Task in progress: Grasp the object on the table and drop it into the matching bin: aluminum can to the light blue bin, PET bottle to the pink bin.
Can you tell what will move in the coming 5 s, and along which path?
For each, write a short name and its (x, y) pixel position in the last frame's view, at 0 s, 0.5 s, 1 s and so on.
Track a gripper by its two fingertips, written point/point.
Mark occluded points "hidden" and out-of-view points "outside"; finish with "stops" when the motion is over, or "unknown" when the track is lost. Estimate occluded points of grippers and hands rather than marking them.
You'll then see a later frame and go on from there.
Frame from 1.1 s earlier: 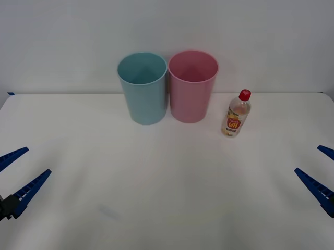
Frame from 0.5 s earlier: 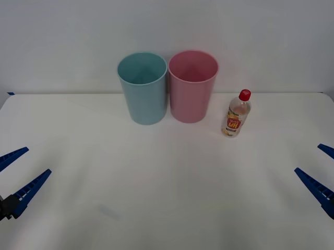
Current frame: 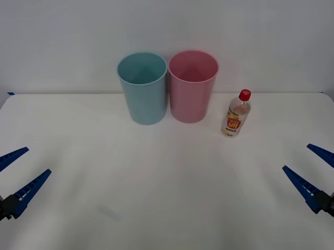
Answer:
clear PET bottle with red cap: (236, 114) (236, 114) (236, 114) (236, 114) (236, 114) (236, 114) (236, 114) (235, 113) (234, 110) (238, 102) (248, 84)
robot's right gripper: (288, 168)/(310, 148) (277, 162)/(304, 145) (263, 154)/(289, 140) (249, 141)/(275, 130) (236, 130)/(261, 121) (226, 121)/(250, 113) (219, 115)/(242, 107) (224, 113)/(237, 109) (226, 111)/(232, 109) (228, 102)/(234, 100) (236, 86)/(242, 84)

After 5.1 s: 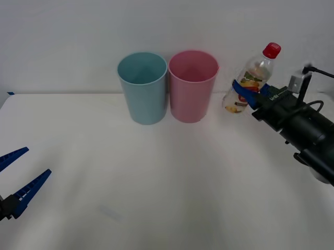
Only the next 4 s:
clear PET bottle with red cap: (250, 79) (246, 50) (231, 31) (207, 27) (197, 38) (195, 72) (194, 92) stops
robot's right gripper: (237, 80)/(243, 78) (240, 50)/(245, 47) (215, 30)/(220, 28) (193, 28)/(198, 26) (187, 27)/(194, 25) (183, 34)/(205, 24) (200, 54)/(222, 40) (227, 79)/(248, 64) (253, 110)/(276, 90)

